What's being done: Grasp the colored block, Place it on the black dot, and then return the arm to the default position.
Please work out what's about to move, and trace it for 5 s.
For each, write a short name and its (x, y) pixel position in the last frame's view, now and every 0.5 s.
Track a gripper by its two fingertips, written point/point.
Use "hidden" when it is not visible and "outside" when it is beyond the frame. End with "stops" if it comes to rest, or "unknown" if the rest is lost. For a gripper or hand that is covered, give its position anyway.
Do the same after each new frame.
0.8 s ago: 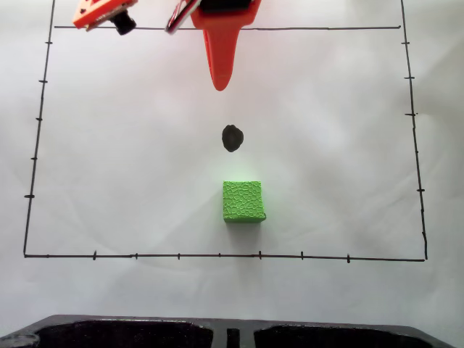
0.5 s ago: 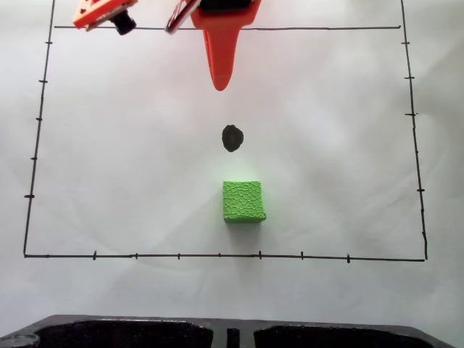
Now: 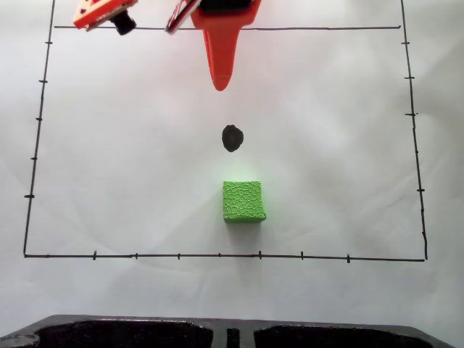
green textured block: (244, 202) (244, 202) (244, 202) (244, 202) (244, 202) (244, 202) (244, 203) (244, 205) (244, 199) (234, 153) (226, 131)
gripper: (220, 96)/(220, 96) (226, 95)/(226, 96) (223, 93)/(223, 93) (212, 120)/(211, 126) (227, 160)/(220, 187) (242, 185)/(231, 238) (249, 180)/(241, 231) (250, 193)/(244, 228) (249, 180)/(245, 203) (241, 139)/(239, 162) (229, 121)/(227, 143)

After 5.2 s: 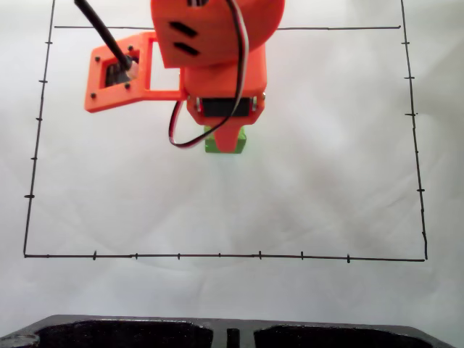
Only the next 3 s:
gripper: (229, 122)/(228, 144) (232, 121)/(231, 157) (244, 98)/(254, 167) (229, 55)/(248, 94) (215, 57)/(215, 57) (214, 74)/(214, 74) (202, 76)/(202, 76)

